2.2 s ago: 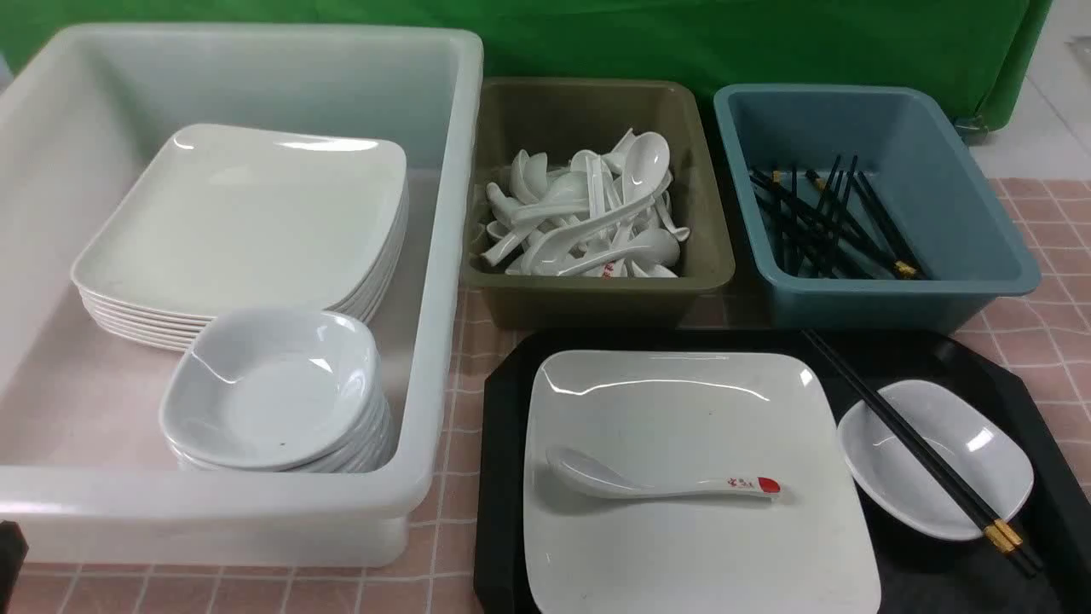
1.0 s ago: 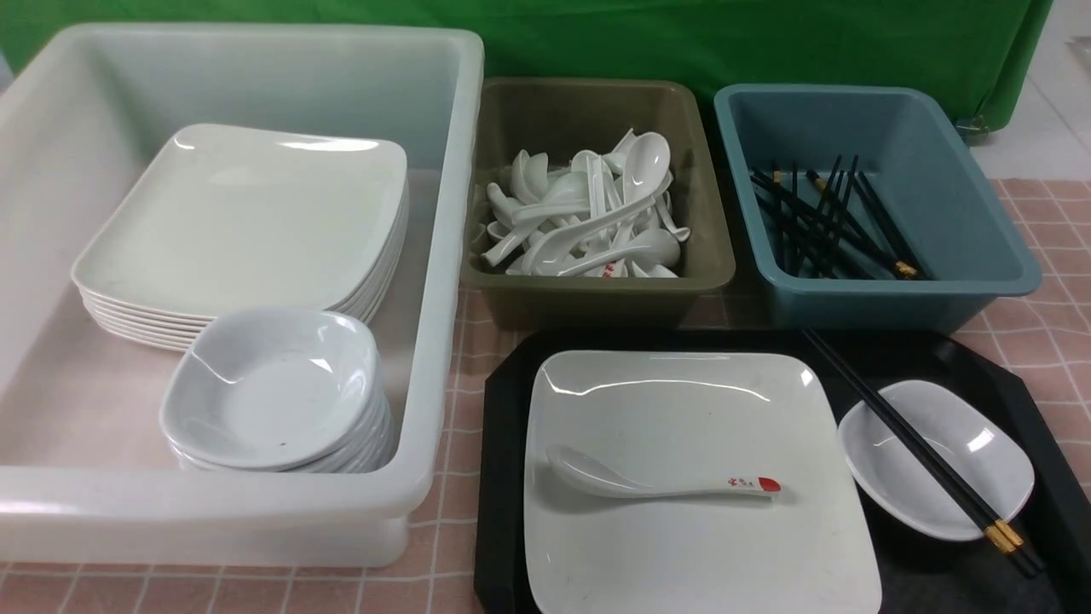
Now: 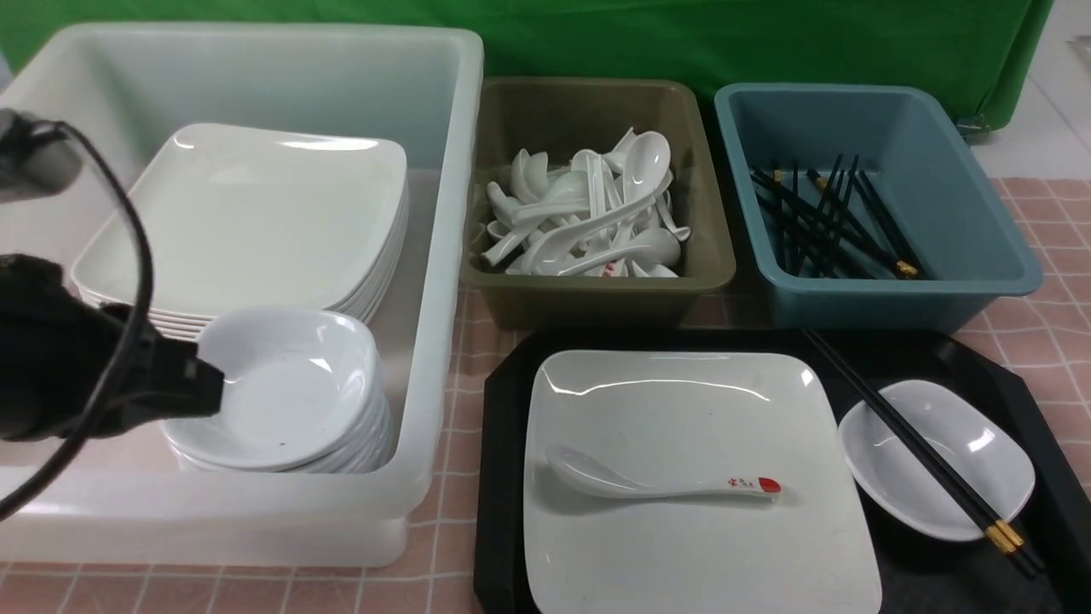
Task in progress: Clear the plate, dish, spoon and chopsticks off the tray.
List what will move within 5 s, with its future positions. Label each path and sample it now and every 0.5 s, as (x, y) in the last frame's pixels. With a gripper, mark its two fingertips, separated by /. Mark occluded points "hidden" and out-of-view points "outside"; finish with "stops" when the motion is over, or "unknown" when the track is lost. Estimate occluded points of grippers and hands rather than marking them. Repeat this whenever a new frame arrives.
black chopsticks with gold bands: (926, 454) (926, 454) (926, 454) (929, 457) (955, 335) (940, 153) (888, 197) (884, 223) stops
white spoon with red mark: (661, 478) (661, 478) (661, 478) (661, 478) (661, 478) (661, 478) (661, 478) (659, 476) (655, 474) (651, 472) (628, 340)
robot's left gripper: (212, 382)/(216, 382) (539, 420)/(539, 420) (708, 401)/(708, 401) (712, 391)/(714, 392) (745, 297)/(747, 297) (769, 82)/(771, 83) (702, 304)/(703, 305) (686, 452)/(687, 454) (689, 436)/(719, 492) (699, 467)/(711, 485) (731, 226)/(733, 227)
robot's right gripper: outside (1014, 467)/(1026, 464) (906, 454)/(962, 435) (924, 479)/(944, 472) (941, 434)/(962, 427) (919, 119)/(941, 117) (849, 193)/(893, 192) (1034, 255)/(1038, 254) outside outside outside

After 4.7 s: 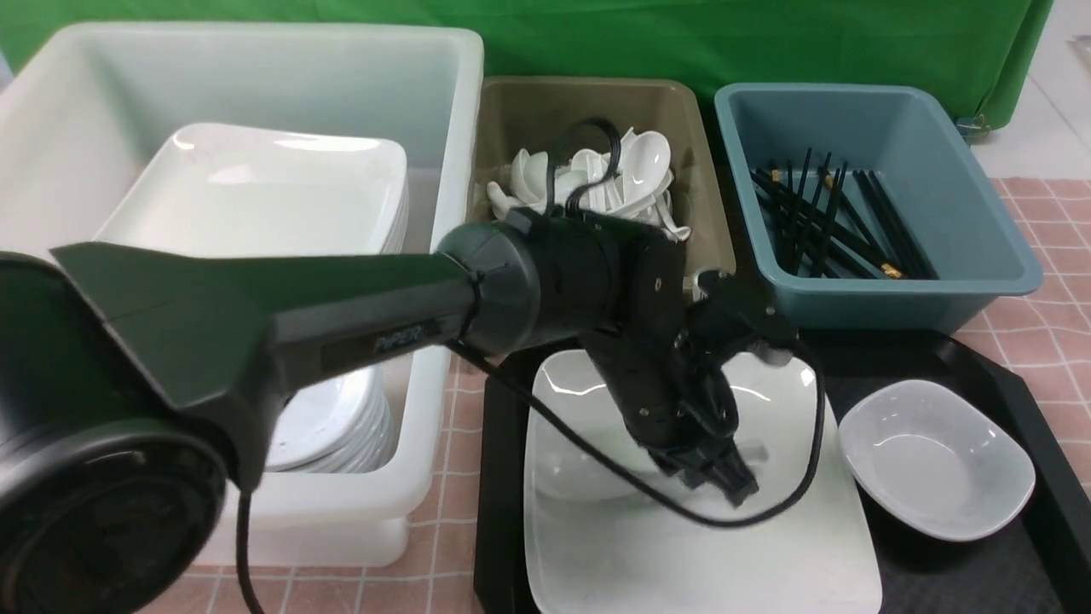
white spoon with red mark: (649, 471) (613, 252) (590, 153) (592, 206) (593, 237) stops
small white dish: (936, 459) (936, 459) (936, 459) (936, 459) (941, 455) (952, 447) (994, 427) (652, 247) (328, 304) (269, 345) (268, 366)
robot's left gripper: (705, 468)/(706, 470) (669, 93)/(671, 94) (638, 129)/(641, 130) (599, 156)/(645, 176) (661, 322)/(662, 322) (669, 363)/(669, 364) (669, 341)/(671, 342) (266, 125)/(268, 125) outside outside (409, 326)/(410, 327)
robot's right gripper: outside (1082, 403)/(1087, 402) (1089, 205)/outside (1005, 418)/(1015, 413) (911, 558)/(960, 517) (908, 508)/(929, 488) (963, 457)/(973, 449) (706, 224)/(714, 215) (243, 315)/(251, 303) (233, 423)/(275, 341) (722, 244)/(725, 241)

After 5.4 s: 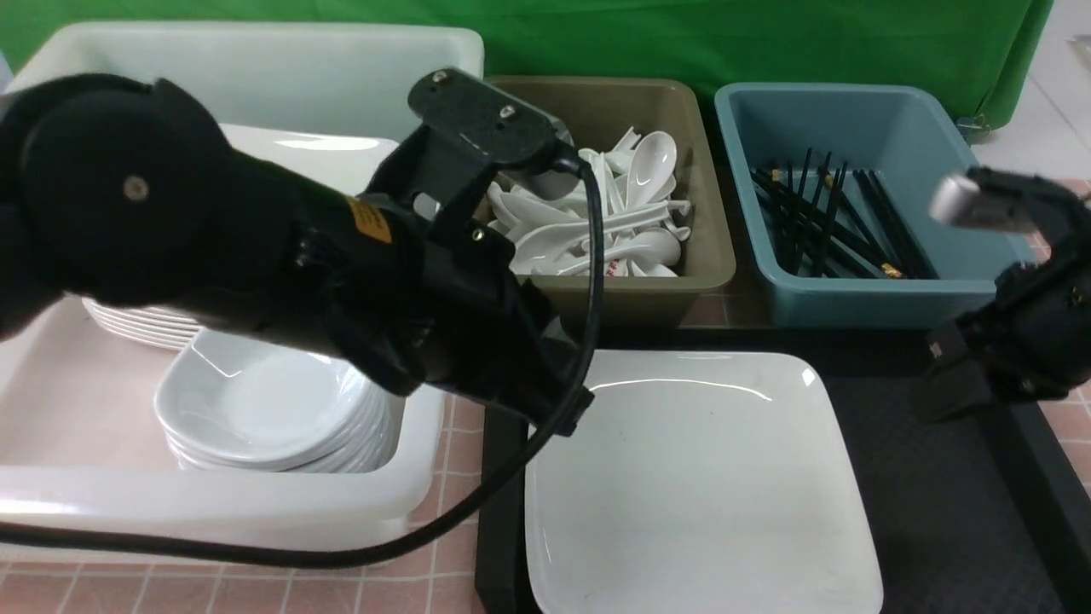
large white square plate: (699, 488) (698, 491) (697, 495) (692, 367) (686, 240) (500, 173) (270, 120) (247, 143) (223, 208) (230, 217) (235, 215)
robot's left gripper: (574, 357)/(575, 358) (529, 356)/(530, 357) (511, 366)/(513, 367) (489, 358)/(490, 359) (255, 246)/(257, 246) (25, 182)/(27, 182) outside outside outside outside (101, 323)/(102, 322)
robot's right gripper: (914, 403)/(933, 401) (804, 386)/(851, 387) (768, 397)/(796, 394) (819, 342)/(828, 342) (880, 122)/(888, 122) outside outside (381, 32)/(390, 32) (369, 26)/(410, 25) outside outside

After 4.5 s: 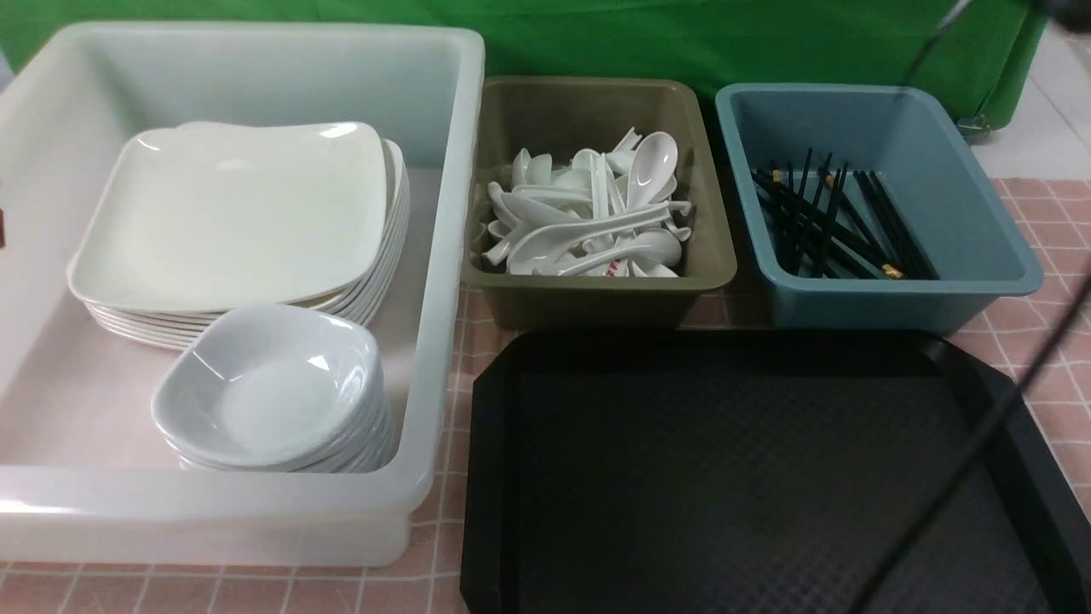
robot's left gripper: outside (101, 323)/(102, 322) (88, 286)/(90, 286) (132, 19)/(134, 19) outside (76, 478)/(78, 479) (92, 488)/(94, 488) outside (32, 540)/(34, 540) stops

